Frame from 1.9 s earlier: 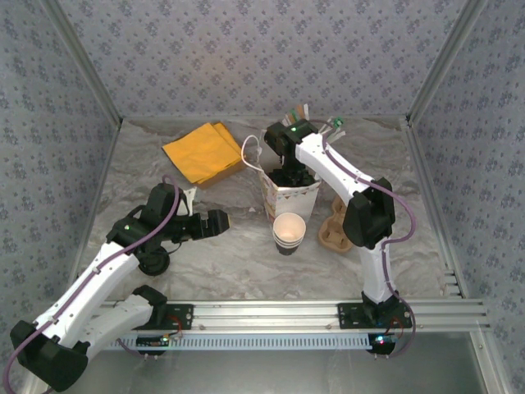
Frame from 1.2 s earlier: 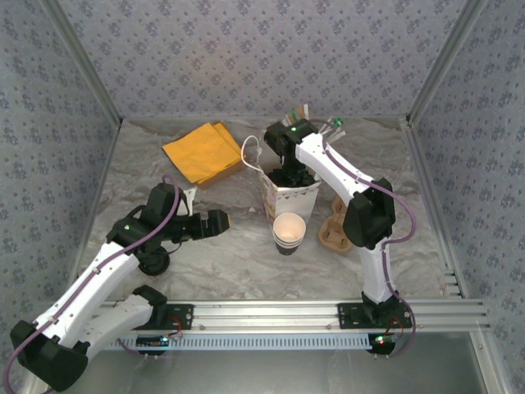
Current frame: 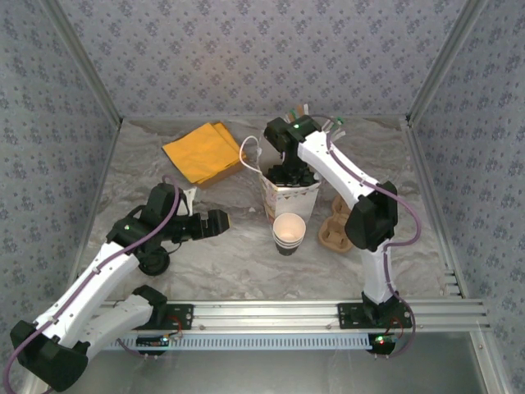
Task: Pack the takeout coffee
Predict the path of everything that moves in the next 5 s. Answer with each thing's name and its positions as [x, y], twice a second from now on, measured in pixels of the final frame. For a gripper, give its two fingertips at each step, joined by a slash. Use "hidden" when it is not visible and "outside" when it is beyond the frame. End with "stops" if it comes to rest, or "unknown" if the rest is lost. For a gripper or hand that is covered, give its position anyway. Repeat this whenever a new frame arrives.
robot's left gripper: [204, 229]/[228, 223] [204, 229]/[228, 223] [204, 229]/[228, 223] [204, 229]/[228, 223] [204, 229]/[228, 223] [204, 213]/[228, 209] [208, 183]/[234, 182] [222, 178]/[249, 180] [212, 173]/[242, 171] [179, 160]/[209, 149] [189, 156]/[218, 145]
robot's right gripper: [276, 196]/[303, 196] [276, 193]/[299, 194] [276, 193]/[299, 193] [277, 192]/[295, 192] [281, 189]/[291, 190] [287, 176]/[287, 176] [305, 165]/[305, 165] [343, 192]/[343, 192] [357, 191]/[364, 195] [349, 162]/[356, 166] [343, 135]/[349, 140]

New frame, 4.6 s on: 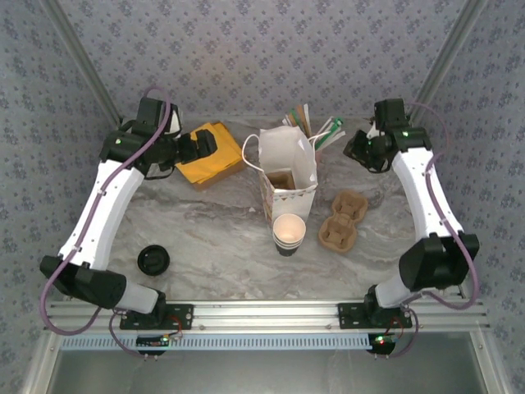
white wrapped straw: [326, 142] [326, 142] [326, 142] [326, 142] [326, 142] [326, 142] [328, 142] [329, 141] [333, 140] [340, 136] [356, 116]
white wrapped straw: [329, 143] [329, 143] [329, 143] [329, 143] [329, 143] [329, 143] [336, 155] [343, 166] [348, 173] stops
robot's left gripper: [181, 158]/[211, 147] [190, 156]/[218, 145] [190, 153]/[219, 141] [191, 152]/[220, 141] [194, 151]/[223, 141] [194, 151]/[223, 141] [195, 150]/[223, 140] [201, 148]/[230, 139] [200, 152]/[229, 143] [202, 152]/[231, 144] [209, 154]/[238, 147]
robot's right gripper: [348, 154]/[354, 158] [343, 136]/[349, 140] [340, 132]/[345, 137] [340, 132]/[346, 137] [338, 133]/[343, 137] [340, 134]/[340, 135] [339, 132]/[339, 132] [349, 123]/[349, 123] [343, 131]/[343, 131] [357, 117]/[357, 117] [373, 107]/[373, 107]

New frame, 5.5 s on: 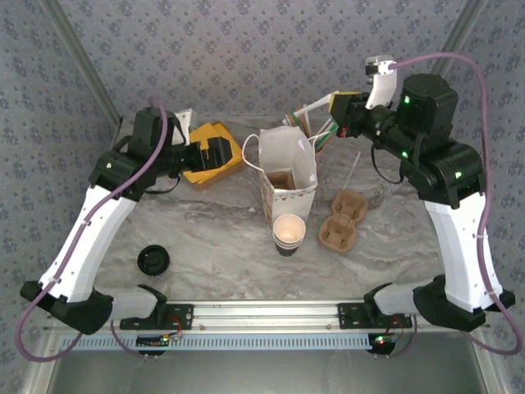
white wrapped straw: [315, 105] [290, 128] [291, 153] [277, 158] [272, 165] hidden hidden hidden hidden hidden hidden
robot's left gripper: [199, 156]/[229, 150] [189, 159]/[219, 153] [189, 162]/[219, 156] [186, 165]/[216, 159] [184, 167]/[215, 160] [178, 167]/[208, 156] [176, 163]/[202, 155] [190, 154]/[212, 150] [195, 156]/[215, 153] [200, 159]/[211, 158] [205, 159]/[205, 159]
robot's right gripper: [333, 97]/[333, 97] [310, 115]/[310, 115] [302, 139]/[302, 139] [283, 138]/[283, 138] [274, 138]/[292, 136] [281, 124]/[313, 120] [304, 139]/[337, 137] [313, 149]/[346, 148] [311, 151]/[343, 150] stops

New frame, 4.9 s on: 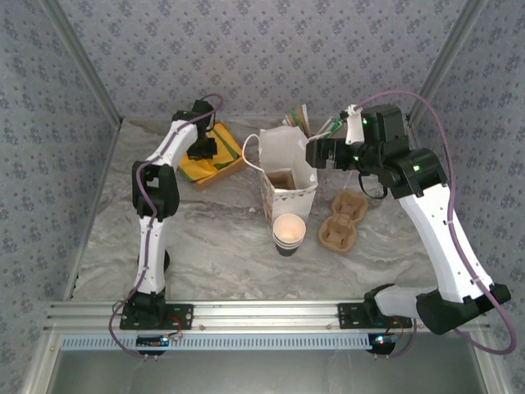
yellow napkin: [201, 154] [199, 148] [195, 132] [197, 147] [196, 153] [197, 154] [197, 154] [197, 154] [196, 154] [196, 152] [196, 149]
robot's left gripper: [204, 160]/[207, 159] [201, 146]/[201, 146] [194, 130]/[195, 130] [198, 148]/[198, 148] [193, 151]/[201, 151] [193, 160]/[201, 159] [196, 161]/[197, 161] [186, 161]/[201, 160] [193, 167]/[196, 167] [194, 163]/[194, 163] [191, 154]/[191, 154]
robot's right gripper: [310, 151]/[342, 150] [309, 148]/[340, 147] [302, 146]/[332, 145] [297, 149]/[327, 147] stops

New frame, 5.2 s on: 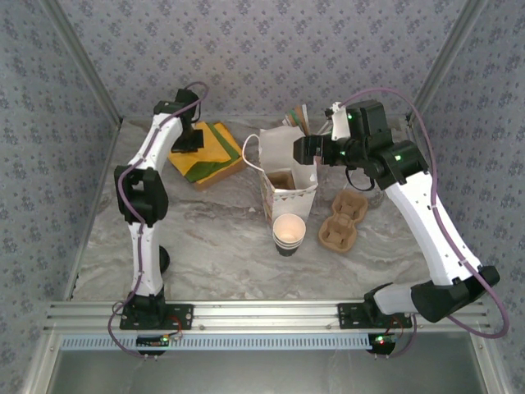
yellow napkin: [195, 149] [194, 144] [194, 131] [208, 108] [247, 80] [306, 103] [303, 133] [298, 143] [294, 152] [291, 161] [294, 163]
robot's left gripper: [190, 152]/[191, 152] [189, 147]/[189, 147] [187, 130]/[187, 130] [193, 105]/[193, 105] [231, 87]/[232, 87] [289, 111]/[289, 111] [290, 135]/[290, 135] [293, 144]/[294, 144] [293, 156]/[293, 156] [285, 156]/[299, 153] [280, 138]/[302, 134]
robot's right gripper: [297, 149]/[327, 148] [297, 149]/[327, 148] [296, 149]/[326, 148] [297, 148]/[326, 147] [309, 149]/[339, 149] [339, 158]/[372, 161] [344, 162]/[377, 166] stops

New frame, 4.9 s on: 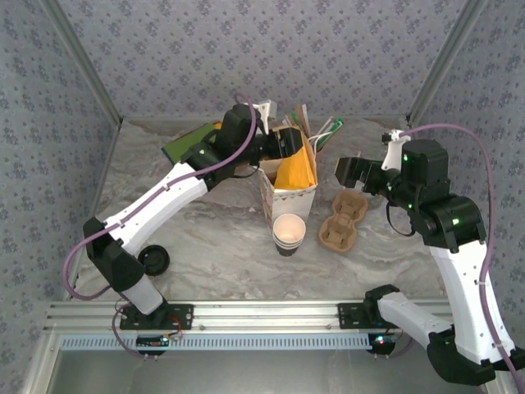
brown pulp cup carrier: [343, 221] [343, 221] [343, 221] [343, 221] [343, 221] [343, 221] [343, 221] [343, 221] [344, 221] [350, 221] [356, 221]
robot's left gripper: [283, 142]/[300, 139] [256, 125]/[287, 120] [193, 145]/[223, 135] [191, 151]/[220, 140] [189, 152]/[218, 141] [186, 151]/[215, 139] [174, 156]/[203, 143] [137, 191]/[168, 179] [132, 212]/[161, 202] [142, 190]/[171, 185] [144, 192]/[172, 187]
robot's right gripper: [342, 164]/[374, 168] [336, 163]/[368, 168] [316, 165]/[343, 166] [292, 172]/[312, 170] [273, 179]/[293, 175] [266, 170]/[289, 164] [289, 158]/[322, 152] [367, 172]/[401, 183] [367, 197]/[397, 205] [357, 185]/[386, 189] [355, 186]/[384, 189]

